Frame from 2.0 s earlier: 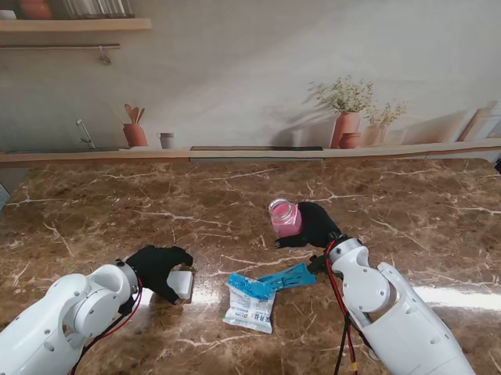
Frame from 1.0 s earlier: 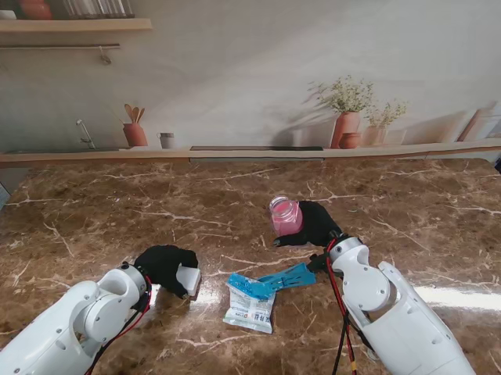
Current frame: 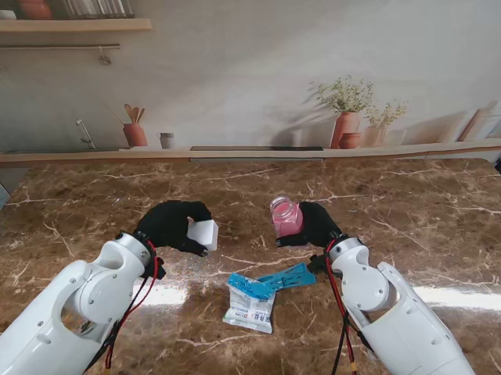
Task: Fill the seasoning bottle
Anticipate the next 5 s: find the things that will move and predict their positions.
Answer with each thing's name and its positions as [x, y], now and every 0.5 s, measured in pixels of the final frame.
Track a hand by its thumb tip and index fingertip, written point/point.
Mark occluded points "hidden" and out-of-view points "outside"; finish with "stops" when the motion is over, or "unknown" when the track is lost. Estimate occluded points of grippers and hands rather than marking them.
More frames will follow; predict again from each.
glass seasoning bottle with pink contents: [287, 217] [279, 222] [277, 222] [274, 223] [271, 226] [270, 229] [270, 229] [269, 226] stops
white square lid: [202, 235] [245, 202] [257, 205] [264, 205] [266, 206] [266, 206] [266, 206] [265, 203] [265, 201] stops
left hand: [204, 252]/[210, 220] [246, 219]/[253, 184] [257, 223]/[265, 189] [264, 222]/[272, 189] [265, 222]/[274, 189] [265, 222]/[276, 190] [258, 220]/[283, 194] [261, 224]/[289, 190] [265, 222]/[288, 190] [271, 217]/[286, 188] [274, 214]/[286, 186]
right hand: [278, 242]/[283, 210] [272, 248]/[275, 214] [269, 247]/[271, 214] [264, 248]/[266, 215] [260, 247]/[260, 218] [256, 246]/[256, 220] [255, 246]/[255, 219] [254, 243]/[255, 216] stops

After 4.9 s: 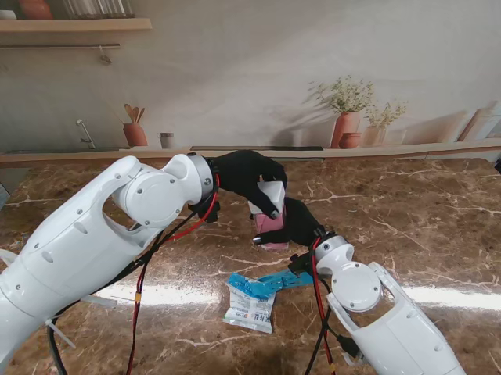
left hand: [275, 214]/[285, 186] [271, 215]/[291, 186] [267, 216]/[297, 187] [270, 209]/[295, 181] [279, 192]/[283, 171] [280, 199]/[285, 179] [266, 205]/[294, 185] [256, 212]/[301, 184] [268, 201]/[270, 162] [265, 203]/[270, 172] [248, 206]/[289, 185]

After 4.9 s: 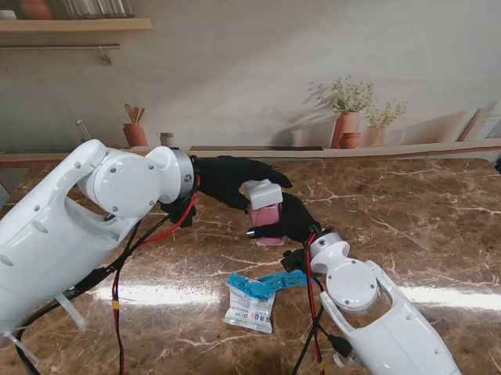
left hand: [247, 207]/[290, 186] [249, 204]/[282, 179] [252, 203]/[278, 174] [255, 205]/[279, 171] [257, 207]/[281, 168] [262, 208]/[271, 170] [262, 209]/[264, 175] [260, 209]/[267, 176] [257, 214]/[271, 177] [255, 218]/[269, 179] [257, 219]/[270, 179]

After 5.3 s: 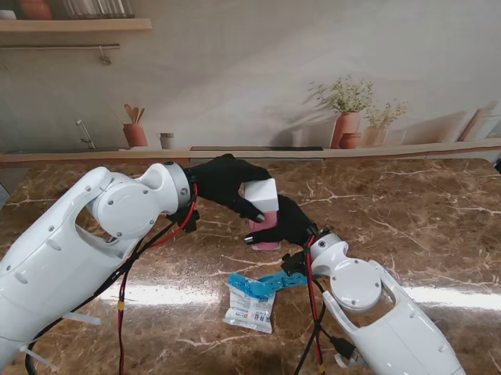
glass seasoning bottle with pink contents: [264, 224] [268, 218] [279, 213] [310, 206] [320, 212] [320, 219] [317, 224] [315, 225] stops
white square lid: [261, 195] [268, 193] [279, 186] [314, 180] [323, 187] [323, 195] [319, 201] [317, 204] [315, 205] [319, 207] [321, 209]
left hand: [261, 218]/[271, 178] [269, 214]/[281, 176] [263, 216]/[279, 166] [236, 226]/[242, 180] [225, 240]/[227, 198] [217, 245]/[220, 205] [216, 246]/[219, 205] [216, 246]/[220, 206] [217, 247]/[221, 207] stops
right hand: [247, 240]/[243, 216] [248, 230]/[253, 207] [261, 221]/[261, 195] [292, 212]/[290, 190] [304, 217]/[302, 199] [305, 222]/[303, 207] [302, 228]/[301, 211] [303, 229]/[301, 209] [305, 229]/[306, 209] [312, 233]/[317, 207] [330, 235]/[337, 197]

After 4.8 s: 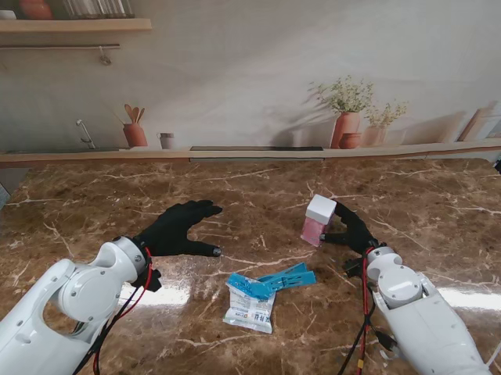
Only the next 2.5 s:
left hand: [218, 252]/[222, 209] [220, 247]/[222, 202] [220, 244]/[220, 198] [218, 249]/[217, 202] [219, 254]/[218, 207] [219, 254]/[218, 207]
right hand: [322, 237]/[329, 202] [345, 231]/[351, 190] [335, 232]/[340, 184] [305, 245]/[303, 192] [295, 243]/[294, 192] [294, 245]/[292, 194]

